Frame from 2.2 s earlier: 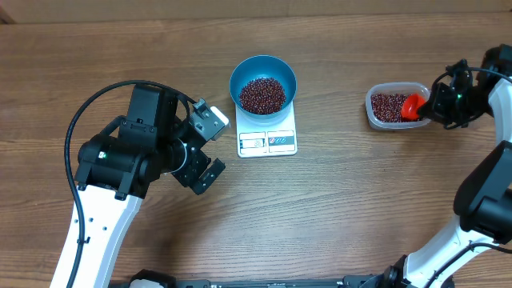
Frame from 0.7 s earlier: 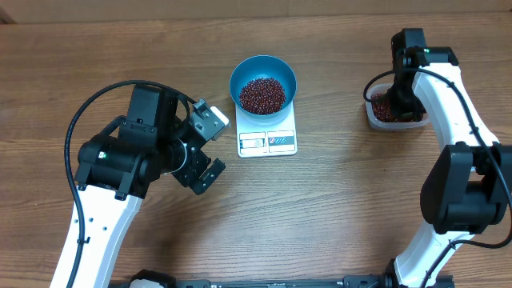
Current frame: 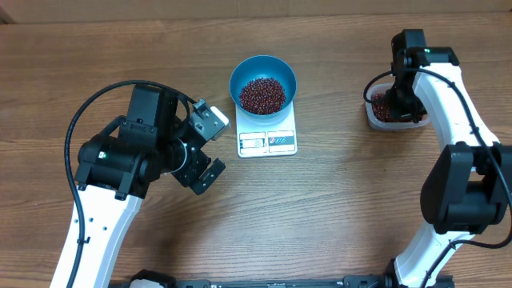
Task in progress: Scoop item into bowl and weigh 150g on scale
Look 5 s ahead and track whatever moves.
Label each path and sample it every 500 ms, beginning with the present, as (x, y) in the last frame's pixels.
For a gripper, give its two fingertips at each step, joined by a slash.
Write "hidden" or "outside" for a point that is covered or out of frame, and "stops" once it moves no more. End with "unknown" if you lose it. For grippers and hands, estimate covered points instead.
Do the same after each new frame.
red measuring scoop: (404, 108) (398, 109) (395, 109) (396, 109) (394, 107) (401, 109) (406, 107) (405, 104) (404, 100) (390, 95) (353, 87)
robot's right gripper: (416, 116)/(416, 116) (396, 119)/(396, 119) (391, 120)/(391, 120) (393, 118)/(393, 118) (392, 122)/(392, 122) (404, 121)/(404, 121) (412, 120)/(412, 120) (415, 119)/(415, 119) (414, 117)/(414, 117) (403, 110)/(403, 110) (364, 104)/(364, 104)

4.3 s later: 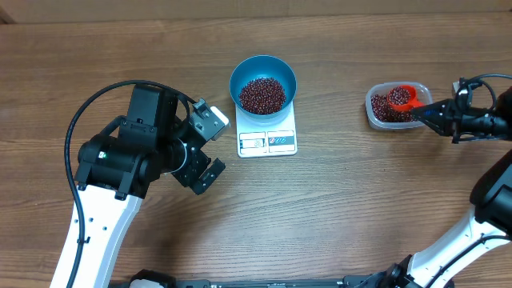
red measuring scoop: (404, 98) (368, 90) (331, 82) (295, 74) (279, 82) (268, 83) (264, 77) (269, 70) (269, 69) (266, 70) (270, 66)
robot's right gripper: (412, 114)/(412, 114) (381, 105)/(381, 105) (346, 94)/(346, 94) (311, 92)/(311, 92) (288, 102)/(288, 102) (279, 99)/(279, 99) (277, 93)/(277, 93) (283, 88)/(283, 88) (287, 86)/(287, 86) (286, 94)/(286, 94) (289, 87)/(289, 87)

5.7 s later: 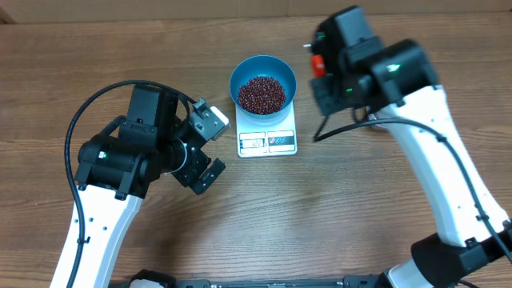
red measuring scoop: (321, 66) (405, 62) (407, 93) (411, 104) (408, 106) (405, 107) (402, 108) (398, 111) stops
robot's right gripper: (336, 98)/(336, 98) (403, 95)/(403, 95) (404, 121)/(404, 121) (412, 122)/(412, 122) (410, 122)/(410, 122) (407, 122)/(407, 122) (401, 121)/(401, 121) (397, 121)/(397, 121) (396, 124)/(396, 124) (396, 127)/(396, 127) (397, 129)/(397, 129)

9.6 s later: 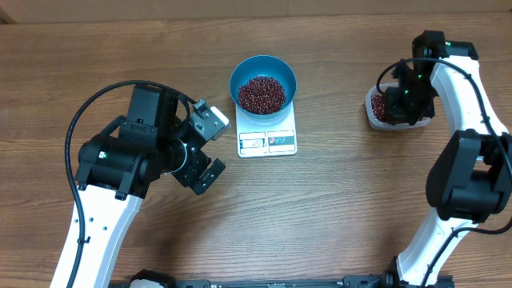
red measuring scoop: (395, 108) (386, 106) (389, 106) (396, 107) (403, 107) (405, 101) (393, 83) (364, 71) (344, 64) (334, 61) (316, 58)
robot's right gripper: (391, 125)/(391, 125) (382, 126)/(382, 126) (387, 125)/(387, 125) (400, 125)/(400, 125) (407, 124)/(407, 124) (410, 118)/(410, 118) (396, 102)/(396, 102) (369, 93)/(369, 93) (350, 87)/(350, 87) (343, 85)/(343, 85) (327, 82)/(327, 82)

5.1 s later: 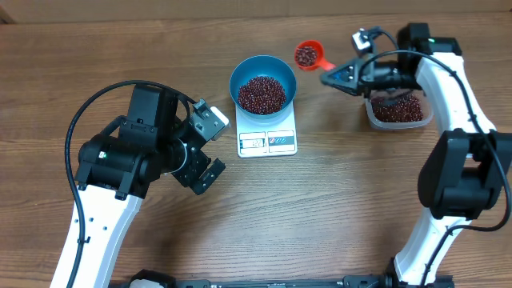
red measuring scoop: (312, 57) (282, 66) (275, 78) (277, 80) (276, 73) (270, 74) (268, 75) (268, 74) (273, 72) (277, 69) (278, 69)
robot's right gripper: (320, 81)/(320, 81) (291, 89)/(291, 89) (283, 101)/(283, 101) (290, 101)/(290, 101) (288, 94)/(288, 94) (280, 96)/(280, 96) (275, 97)/(275, 97) (279, 94)/(279, 94) (289, 93)/(289, 93) stops

